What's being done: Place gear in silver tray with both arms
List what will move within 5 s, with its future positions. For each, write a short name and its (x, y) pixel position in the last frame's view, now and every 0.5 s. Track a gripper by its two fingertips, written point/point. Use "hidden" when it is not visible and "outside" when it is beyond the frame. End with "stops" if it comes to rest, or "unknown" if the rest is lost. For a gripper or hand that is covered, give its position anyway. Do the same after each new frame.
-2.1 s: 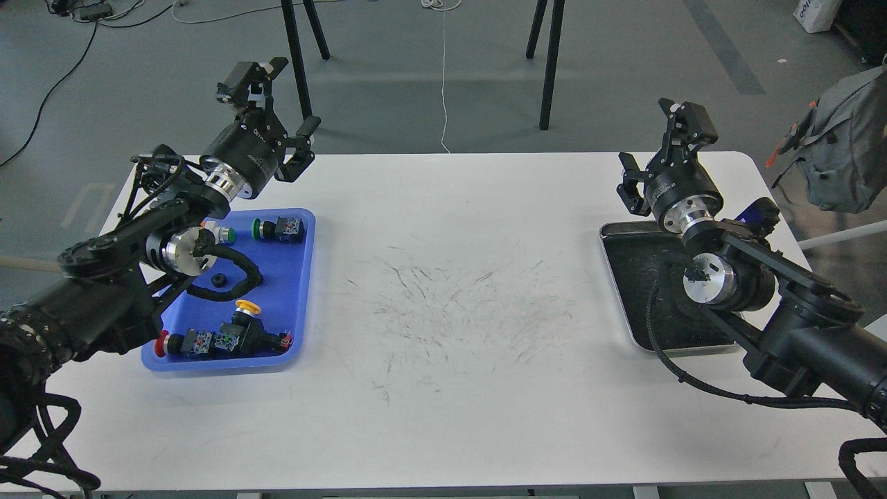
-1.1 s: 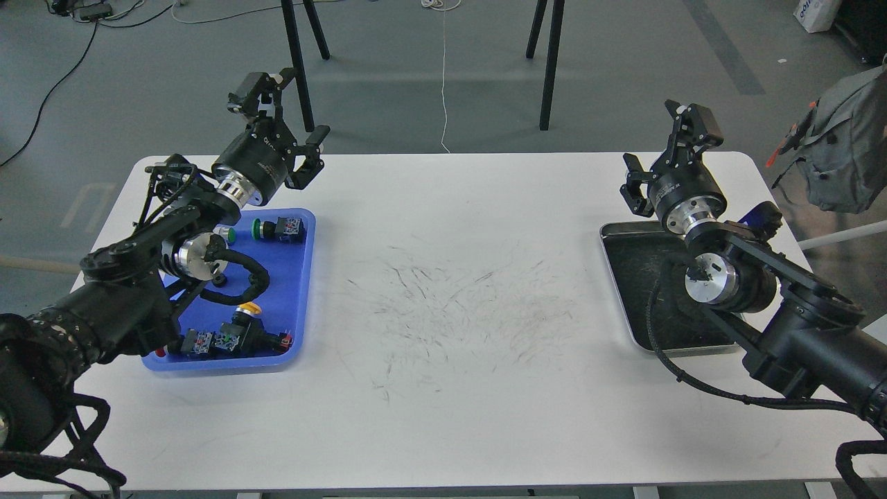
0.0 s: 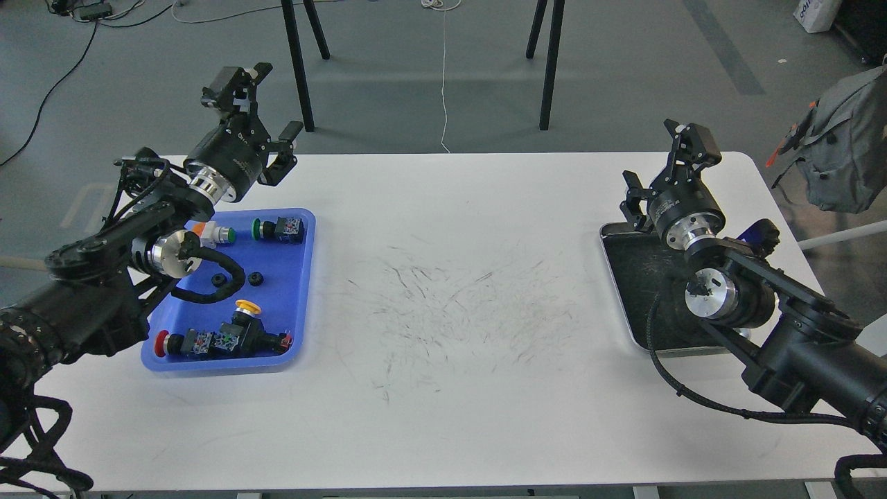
robot's left gripper: (264, 70)/(293, 123) (272, 77)/(300, 131) (268, 122)/(279, 174) (225, 94)/(241, 144) (228, 160)/(222, 201) (230, 232)/(194, 240) (241, 261)/(201, 253) (248, 268)/(206, 258) (251, 276)/(214, 265) (245, 282)/(213, 271) (241, 278)/(218, 270)

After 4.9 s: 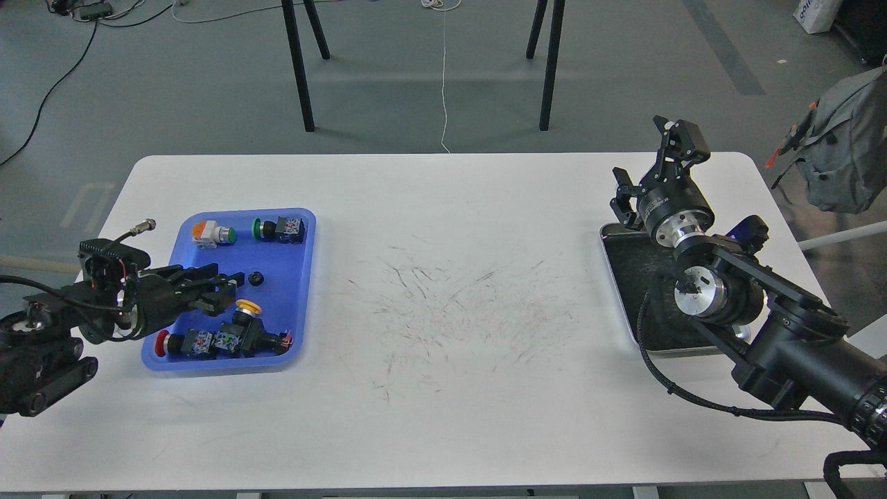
small black gear: (219, 280) (219, 280) (219, 280) (217, 276) (211, 267) (260, 226) (362, 250) (483, 328) (550, 357) (518, 333) (521, 338)
robot's left gripper: (241, 278)/(218, 270) (239, 285)/(218, 277) (237, 285)/(224, 280) (234, 280)/(226, 277) (226, 268)/(218, 266) (269, 222)/(262, 219) (374, 241)/(369, 236) (490, 327)/(486, 321) (559, 358)/(556, 350) (525, 330)/(521, 324) (530, 336)/(525, 328)
robot's right gripper: (656, 119)/(618, 165) (656, 118)/(618, 164) (655, 119)/(618, 165) (652, 121)/(614, 167) (651, 122)/(614, 168) (644, 120)/(607, 166) (648, 95)/(612, 143) stops

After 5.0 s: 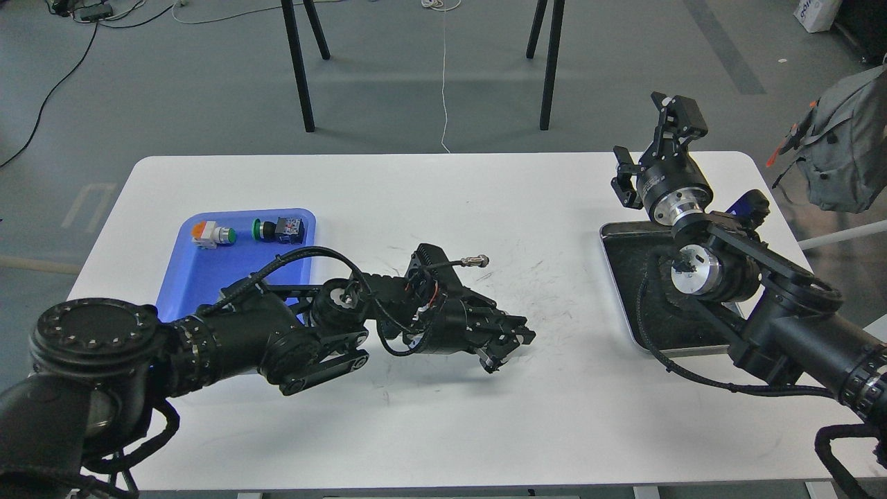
robot's left gripper: (530, 336)/(525, 328) (530, 343)/(521, 329) (535, 342)/(522, 321) (507, 184)/(469, 176) (356, 4)/(341, 49) (276, 1)/(282, 57) (262, 50)/(273, 104) (254, 71)/(273, 125) (250, 77)/(274, 130) (245, 73)/(271, 126) (243, 74)/(269, 128)
robot's right gripper: (654, 95)/(618, 144) (654, 96)/(618, 145) (653, 97)/(618, 146) (658, 106)/(627, 157) (597, 146)/(594, 199) (533, 209)/(564, 240) (483, 276)/(525, 273) (488, 346)/(520, 313) (504, 368)/(525, 325) (505, 380)/(520, 338) (514, 375)/(525, 343)

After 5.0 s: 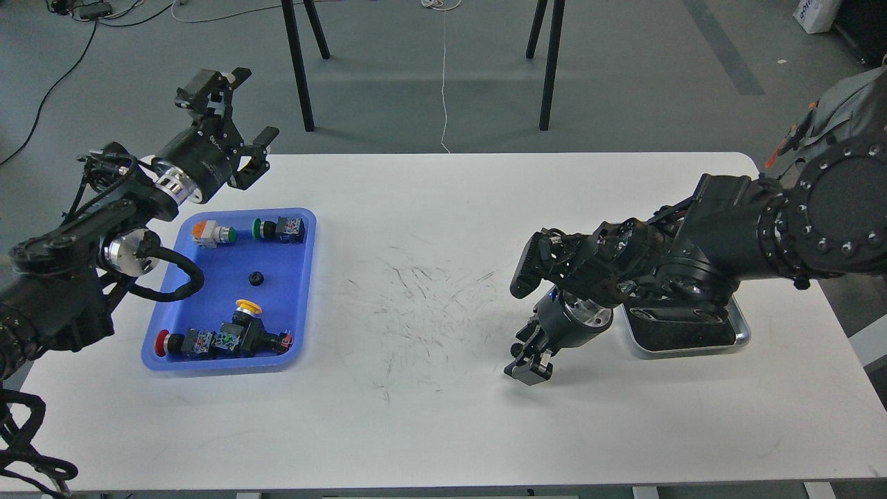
small black gear: (518, 351) (518, 351) (523, 348) (521, 329) (569, 264) (673, 243) (689, 252) (675, 251) (653, 260) stops
robot's left gripper: (243, 74)/(269, 128) (243, 74)/(269, 128) (243, 78)/(269, 131) (242, 82)/(268, 134) (245, 87)/(270, 139) (255, 94)/(279, 145) (258, 102)/(282, 153) (257, 104)/(281, 155) (256, 103)/(280, 154) (258, 106)/(282, 157) (299, 125)/(315, 176)
robot's right gripper: (514, 376)/(524, 343) (516, 367)/(525, 342) (519, 357)/(523, 346) (519, 336)/(520, 334) (575, 262)/(576, 260) (666, 243)/(667, 241) (678, 252)/(680, 250) (665, 252)/(671, 248) (646, 254)/(673, 238) (591, 115)/(625, 125) (660, 13)/(657, 65)

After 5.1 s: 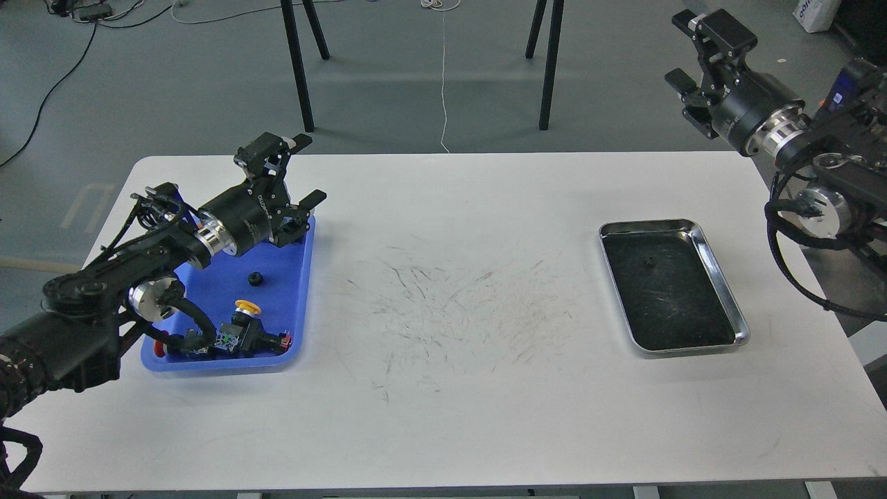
robot's left gripper: (309, 148)/(321, 197) (312, 163)/(323, 212) (266, 130)/(290, 182) (222, 101)/(247, 154) (262, 120)/(278, 172) (202, 85)/(222, 136) (271, 160)/(272, 205) (259, 178)/(237, 200) (280, 197)/(251, 215) (292, 246)/(255, 230) (299, 266)/(263, 246)
robot's right gripper: (682, 25)/(671, 78) (713, 56)/(687, 109) (706, 65)/(680, 116) (691, 65)/(665, 117) (690, 65)/(664, 116) (694, 72)/(668, 123) (693, 77)/(667, 128) (688, 76)/(662, 127) (680, 76)/(654, 127) (667, 79)/(642, 130) (683, 62)/(653, 114)

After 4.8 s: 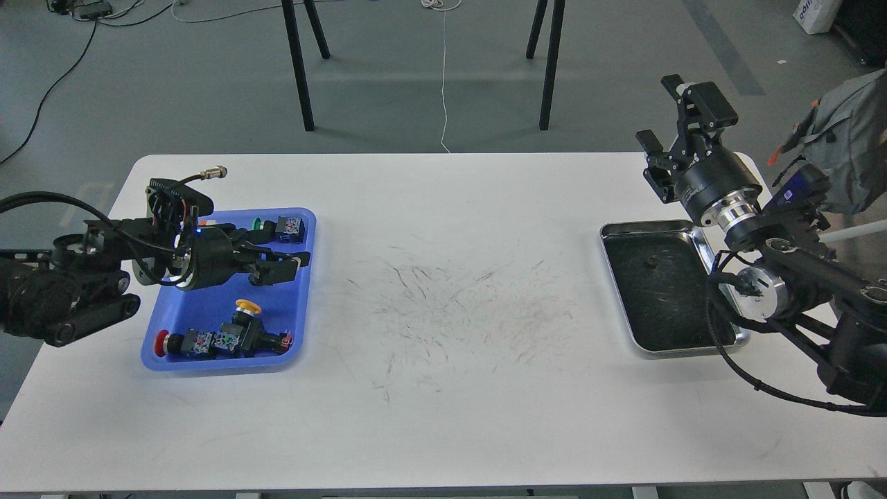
small black gear: (255, 279) (255, 279) (255, 279) (255, 279) (255, 279) (255, 279) (255, 279) (256, 280) (257, 271) (258, 246) (269, 214)
robot's left gripper: (305, 257)/(269, 237) (287, 282)/(252, 262) (272, 280)/(241, 264) (267, 277)/(240, 262) (284, 281)/(257, 266) (275, 279)/(252, 266) (274, 283)/(252, 269) (270, 283)/(254, 273) (262, 278)/(253, 272) (260, 271)/(254, 267) (282, 205)/(279, 203)
robot's right gripper: (667, 79)/(641, 129) (701, 67)/(664, 118) (701, 74)/(663, 124) (698, 76)/(662, 127) (691, 82)/(656, 132) (683, 85)/(649, 134) (679, 88)/(645, 137) stops

